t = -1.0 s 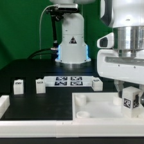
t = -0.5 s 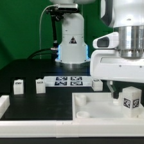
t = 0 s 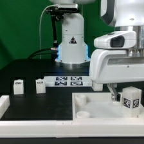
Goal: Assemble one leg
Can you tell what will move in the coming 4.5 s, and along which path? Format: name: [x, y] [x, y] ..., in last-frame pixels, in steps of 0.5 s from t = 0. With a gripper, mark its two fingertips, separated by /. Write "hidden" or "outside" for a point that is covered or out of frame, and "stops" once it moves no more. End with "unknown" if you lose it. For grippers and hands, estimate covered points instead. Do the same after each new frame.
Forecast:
white table leg with tags: [132, 102] [132, 102] [131, 102] [131, 102] [131, 102] [131, 102] [131, 102] [131, 102] [128, 102] [123, 101]
white square tabletop: [106, 108] [106, 108] [106, 108] [106, 108] [105, 108] [105, 108] [105, 108] [105, 107] [103, 106] [101, 105]
gripper: [119, 100]/[143, 98] [122, 101]/[137, 99] [124, 100]/[137, 100] [127, 98]/[138, 101] [124, 97]/[143, 102] [119, 98]/outside [120, 100]/[142, 98] [124, 99]/[136, 98] [125, 98]/[138, 100] [116, 97]/[127, 101]

